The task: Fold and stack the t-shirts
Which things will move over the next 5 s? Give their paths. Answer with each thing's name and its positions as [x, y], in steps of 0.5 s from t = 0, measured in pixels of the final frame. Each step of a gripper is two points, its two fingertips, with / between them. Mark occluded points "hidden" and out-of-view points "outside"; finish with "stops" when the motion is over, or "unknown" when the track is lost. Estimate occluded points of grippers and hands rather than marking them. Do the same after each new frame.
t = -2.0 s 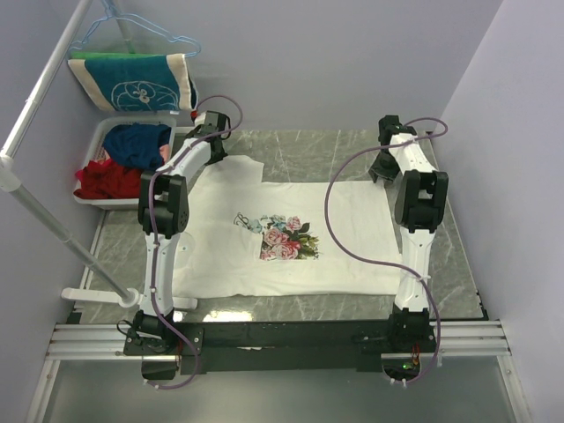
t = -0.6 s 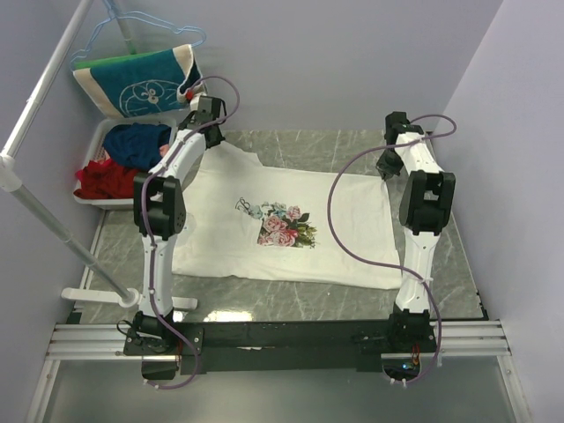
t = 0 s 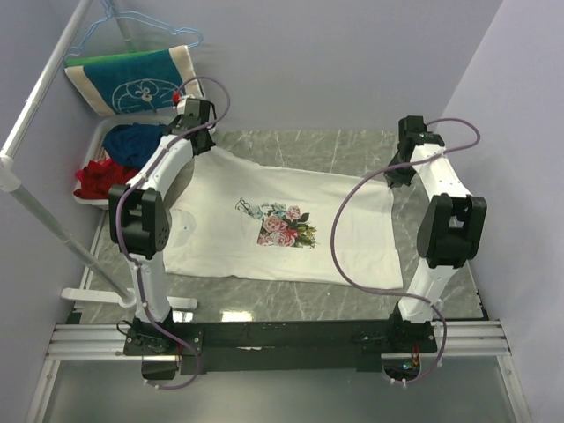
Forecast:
white floral t-shirt: [281, 223] [279, 239] [279, 244] stops
robot's left gripper: [202, 148]/[202, 148] [192, 182]/[192, 182] [189, 204]/[189, 204] [189, 217]/[189, 217] [190, 218]/[190, 218] [191, 219]/[191, 219] [192, 220]/[192, 220] [193, 217]/[193, 217] [193, 218]/[193, 218] [188, 214]/[188, 214] [173, 226]/[194, 216]
robot's right gripper: [392, 186]/[392, 186] [390, 220]/[390, 220] [383, 243]/[393, 249] [386, 241]/[392, 245] [379, 241]/[385, 245] [375, 255]/[381, 258] [379, 261]/[385, 265] [378, 262]/[381, 264] [386, 257]/[386, 257] [393, 251]/[393, 251] [390, 254]/[401, 260]

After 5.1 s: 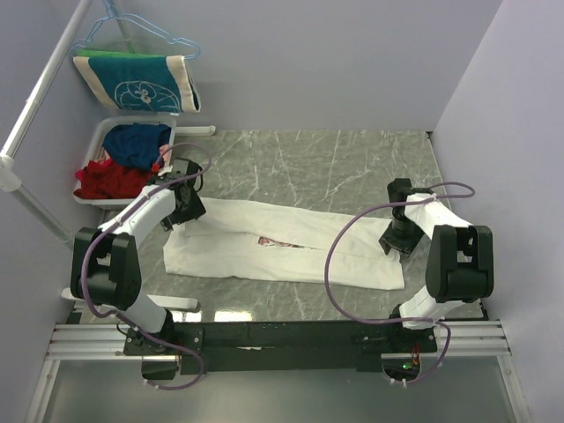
white floral t-shirt: [281, 246] [281, 246] [281, 246] [289, 225] [295, 210] [298, 204] stops
robot's left gripper: [173, 228]/[194, 218] [178, 212]/[196, 202] [198, 213]/[210, 207] [204, 198]/[217, 193] [216, 174]/[230, 168] [222, 159]/[235, 153] [248, 172]/[262, 169] [248, 171]/[256, 170] [247, 174]/[257, 172] [252, 174]/[261, 173] [255, 177]/[260, 176]
robot's right gripper: [389, 254]/[402, 261] [382, 225]/[389, 230] [349, 225]/[356, 228] [357, 210]/[364, 213] [368, 183]/[374, 186] [352, 159]/[355, 160] [325, 166]/[329, 168] [326, 170]/[330, 171] [326, 170]/[330, 172] [326, 172]/[331, 173] [327, 175]/[331, 177]

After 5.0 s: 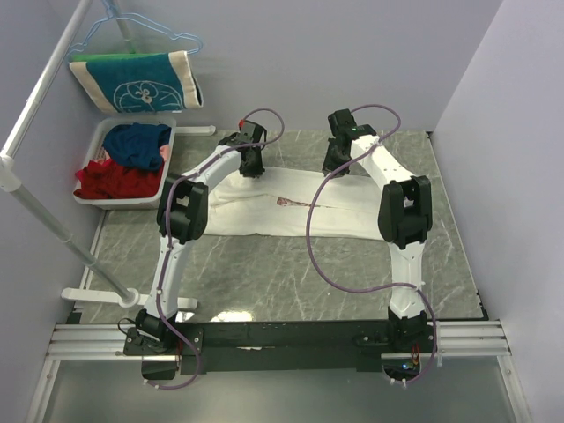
robot's left gripper: [256, 177]/[259, 176] [255, 175]/[255, 175] [255, 184]/[255, 184] [257, 221]/[260, 222] [243, 204]/[259, 204] [229, 208]/[239, 207] [213, 218]/[221, 216] [224, 194]/[233, 192] [233, 194]/[239, 193] [230, 185]/[236, 182] [240, 172]/[246, 169]
robot's right gripper: [327, 175]/[331, 177] [327, 175]/[331, 177] [326, 180]/[331, 182] [326, 181]/[331, 183] [324, 182]/[328, 183] [324, 182]/[329, 183] [324, 182]/[329, 183] [334, 186]/[340, 188] [361, 204]/[368, 206] [362, 212]/[370, 213] [360, 228]/[368, 229]

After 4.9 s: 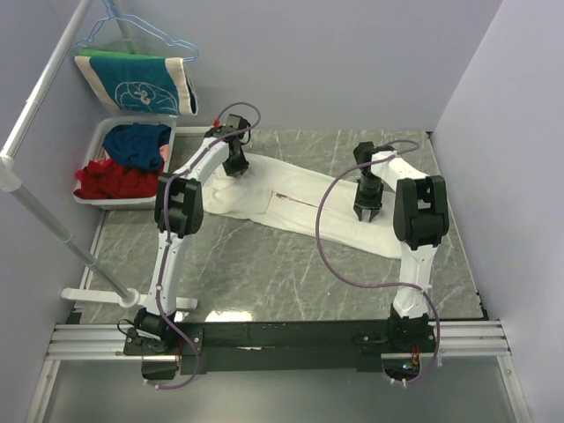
white floral t-shirt: [302, 205] [304, 217] [297, 225] [288, 226] [288, 226] [280, 225] [262, 220] [257, 219] stops
robot's left gripper: [236, 177]/[241, 174] [253, 163]/[257, 161] [278, 149]/[280, 147] [295, 150]/[299, 147] [263, 130]/[267, 129] [238, 171]/[241, 170] [217, 184]/[222, 182] [224, 223]/[229, 221] [226, 280]/[230, 278] [211, 304]/[215, 303] [213, 308]/[221, 303]
robot's right gripper: [362, 220]/[369, 221] [346, 246]/[354, 246] [314, 265]/[321, 264] [287, 262]/[293, 260] [287, 248]/[305, 241] [278, 247]/[293, 242] [242, 236]/[256, 235] [277, 235]/[293, 233] [302, 273]/[318, 270] [288, 289]/[303, 286] [287, 295]/[302, 292]

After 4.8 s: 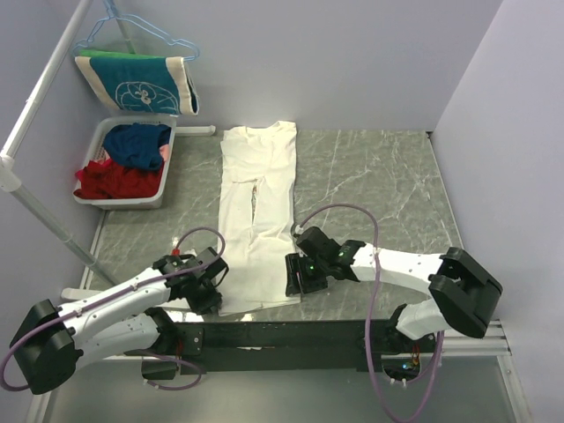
white floral t-shirt: [257, 219] [257, 219] [258, 220] [260, 222] [262, 223] [263, 224] [263, 221] [261, 207] [262, 197] [263, 189] [263, 189]
robot's left gripper: [211, 310]/[218, 306] [217, 307]/[225, 302] [224, 314]/[230, 310] [220, 314]/[220, 314] [223, 310]/[223, 310] [235, 311]/[235, 311] [235, 297]/[235, 297] [232, 261]/[232, 261] [229, 223]/[229, 223] [227, 200]/[227, 200] [219, 172]/[233, 164]
robot's right gripper: [286, 294]/[302, 291] [287, 297]/[302, 294] [290, 301]/[290, 300] [299, 304]/[299, 304] [304, 306]/[304, 306] [307, 298]/[307, 298] [307, 293]/[307, 293] [297, 271]/[297, 271] [297, 226]/[297, 226] [292, 202]/[292, 202] [283, 173]/[301, 175]

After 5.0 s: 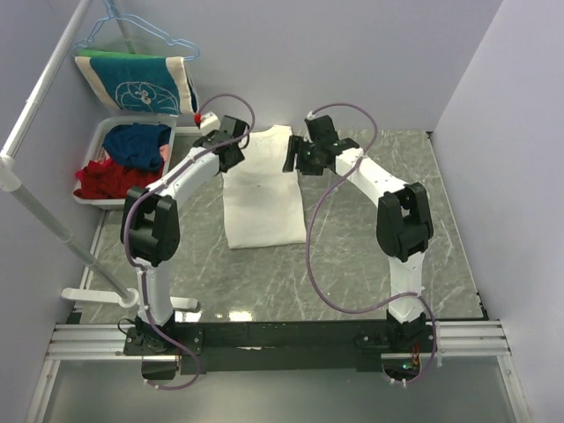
white floral t-shirt: [263, 189] [263, 189] [263, 189] [263, 189] [262, 189] [262, 189] [265, 210] [268, 230] [270, 230] [272, 218] [271, 209]
robot's left gripper: [218, 169]/[232, 161] [215, 206]/[232, 198] [223, 237]/[238, 228] [224, 244]/[237, 235] [227, 245]/[238, 237] [234, 241]/[234, 241] [231, 260]/[231, 260] [231, 282]/[231, 282] [234, 268]/[234, 268] [233, 235]/[233, 235] [233, 196]/[233, 196]
robot's right gripper: [283, 170]/[301, 173] [300, 206]/[318, 208] [301, 226]/[316, 228] [297, 232]/[310, 234] [295, 237]/[306, 239] [298, 239]/[298, 239] [298, 265]/[298, 265] [304, 289]/[304, 289] [308, 288]/[308, 288] [311, 247]/[311, 247] [306, 210]/[306, 210]

